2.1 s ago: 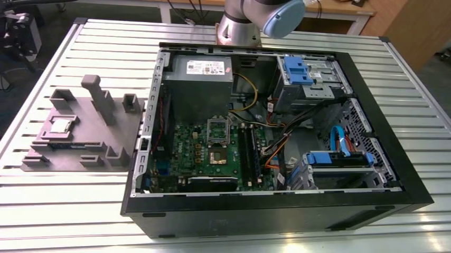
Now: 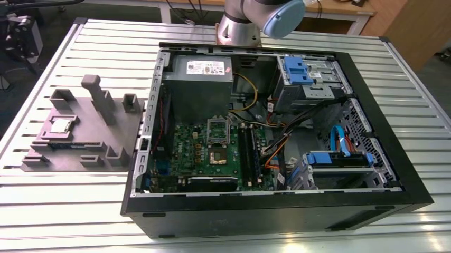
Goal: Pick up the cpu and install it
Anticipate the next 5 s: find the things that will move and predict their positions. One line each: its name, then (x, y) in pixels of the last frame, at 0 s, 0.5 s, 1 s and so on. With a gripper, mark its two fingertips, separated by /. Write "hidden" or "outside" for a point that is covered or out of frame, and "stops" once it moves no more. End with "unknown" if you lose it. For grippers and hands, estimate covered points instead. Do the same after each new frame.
gripper: (39, 76)/(10, 78) (41, 80)/(12, 81) (44, 83)/(15, 85) (45, 85)/(17, 87) (46, 86)/(17, 87) (46, 86)/(18, 88) stops

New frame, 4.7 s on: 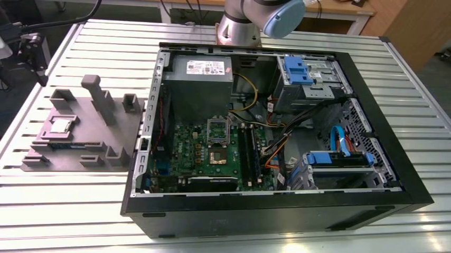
gripper: (47, 87)/(19, 89) (48, 89)/(20, 91) (49, 90)/(22, 91) (49, 91)/(22, 91) (49, 91)/(23, 92) (50, 93)/(23, 93) (50, 95)/(24, 95) (52, 98)/(26, 98) stops

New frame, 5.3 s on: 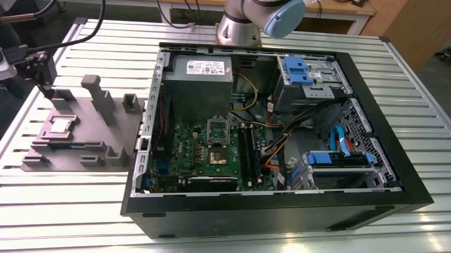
gripper: (53, 100)/(27, 100) (54, 103)/(28, 103) (56, 106)/(31, 106) (58, 109)/(34, 109) (61, 112)/(36, 112) (63, 114)/(39, 114) (66, 117)/(42, 117) (68, 119)/(45, 119) (70, 122)/(47, 122) stops

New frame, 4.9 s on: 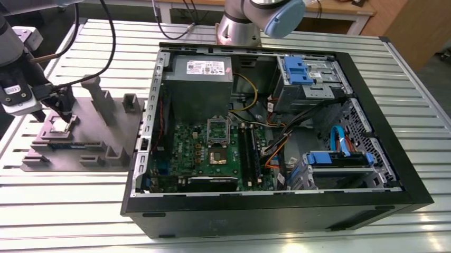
gripper: (71, 123)/(48, 123) (72, 123)/(47, 123) (73, 125)/(48, 125) (74, 126)/(49, 126) (75, 127)/(50, 127) (75, 128)/(50, 128) (75, 129)/(50, 129) stops

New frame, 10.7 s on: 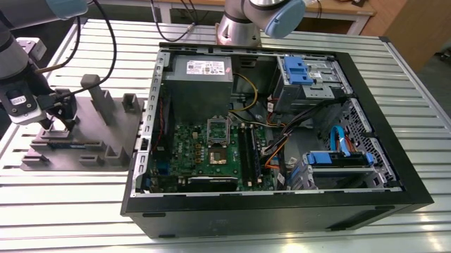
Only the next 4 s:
silver square CPU: (60, 124) (59, 124) (58, 123) (58, 122) (57, 122) (55, 120) stops
gripper: (74, 129)/(53, 130) (73, 129)/(54, 130) (72, 130)/(55, 130) (71, 129)/(54, 129) (70, 127)/(53, 127) (68, 125)/(51, 125) stops

